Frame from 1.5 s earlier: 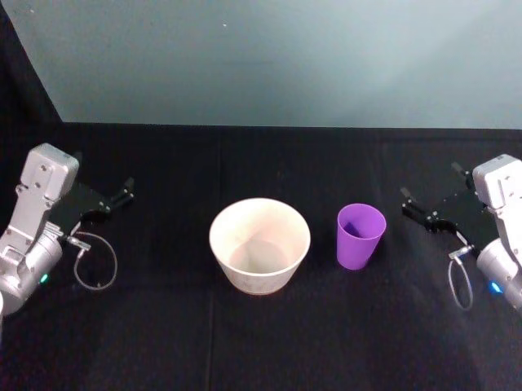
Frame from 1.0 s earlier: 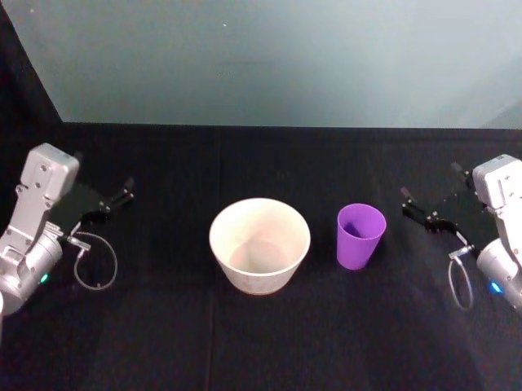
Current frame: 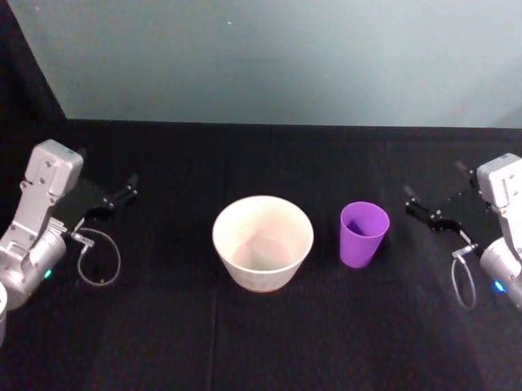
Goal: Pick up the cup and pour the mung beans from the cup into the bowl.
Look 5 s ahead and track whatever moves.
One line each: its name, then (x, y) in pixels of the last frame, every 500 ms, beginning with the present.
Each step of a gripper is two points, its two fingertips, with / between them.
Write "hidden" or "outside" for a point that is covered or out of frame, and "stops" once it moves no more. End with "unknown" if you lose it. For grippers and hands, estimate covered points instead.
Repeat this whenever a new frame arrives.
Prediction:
purple plastic cup: (360, 235) (360, 235) (360, 235) (360, 235) (360, 235) (360, 235) (360, 235) (365, 218) (371, 196) (377, 173) (388, 137)
right gripper: (407, 188)/(458, 164) (394, 222)/(438, 194) (381, 256)/(418, 224) (363, 257)/(397, 226) (348, 243)/(384, 213) (335, 240)/(370, 210) (331, 239)/(366, 210) (336, 220)/(372, 192) (343, 195)/(379, 169) (349, 170)/(387, 147) (358, 130)/(399, 109)

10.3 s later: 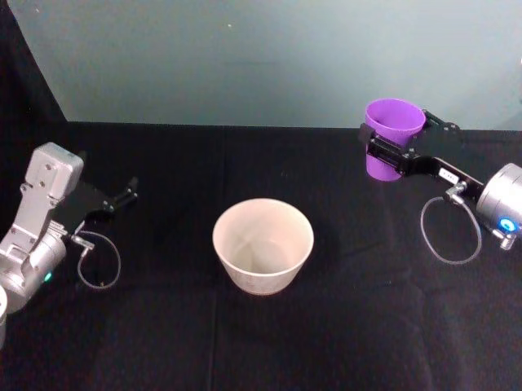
purple plastic cup: (392, 138) (390, 138) (388, 138) (387, 138) (378, 131) (347, 126) (328, 138) (316, 153) (315, 161) (314, 167) (314, 171)
green mung beans: hidden hidden hidden hidden hidden hidden hidden (328, 161) (326, 166) (322, 170) (315, 179)
right gripper: (361, 131)/(404, 111) (359, 131)/(402, 110) (357, 130)/(399, 109) (356, 130)/(399, 109) (348, 126)/(390, 103) (318, 123)/(357, 98) (303, 146)/(337, 111) (296, 171)/(323, 127) (298, 182)/(316, 135) (297, 188)/(310, 141) (299, 195)/(303, 148)

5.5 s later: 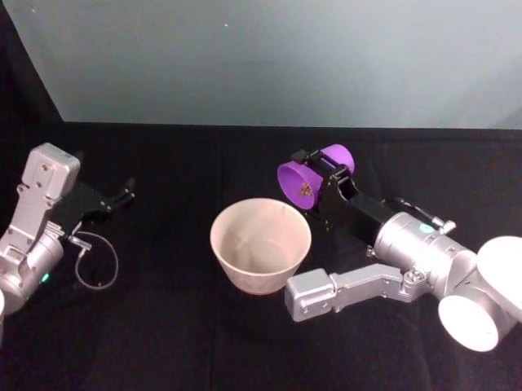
purple plastic cup: (314, 176) (313, 179) (312, 183) (313, 184) (314, 183) (316, 182) (332, 171) (345, 164) (349, 173) (350, 179) (353, 183)
green mung beans: (308, 189) (299, 199) (284, 219) (270, 239) (263, 250) (261, 255) stops
right gripper: (302, 204)/(294, 156) (303, 207)/(291, 161) (304, 209)/(286, 167) (307, 207)/(285, 171) (309, 202)/(286, 173) (310, 196)/(285, 174) (317, 188)/(317, 153) (322, 181)/(346, 137) (324, 182)/(357, 145) (324, 184)/(359, 150) (328, 187)/(362, 156)

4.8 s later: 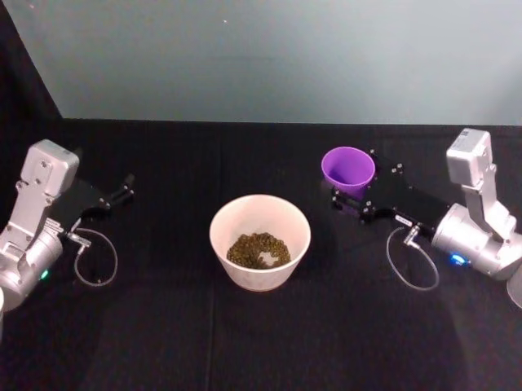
purple plastic cup: (348, 179) (361, 188) (357, 197) (353, 207) (350, 214) (350, 215) (350, 216) (354, 214) stops
right gripper: (322, 185)/(357, 151) (338, 189)/(369, 164) (334, 199)/(365, 173) (330, 209)/(361, 182) (327, 218)/(357, 189) (324, 221)/(357, 188) (323, 222)/(357, 187) (330, 209)/(363, 175) (353, 179)/(390, 150) (376, 162)/(419, 141) (390, 160)/(436, 144)

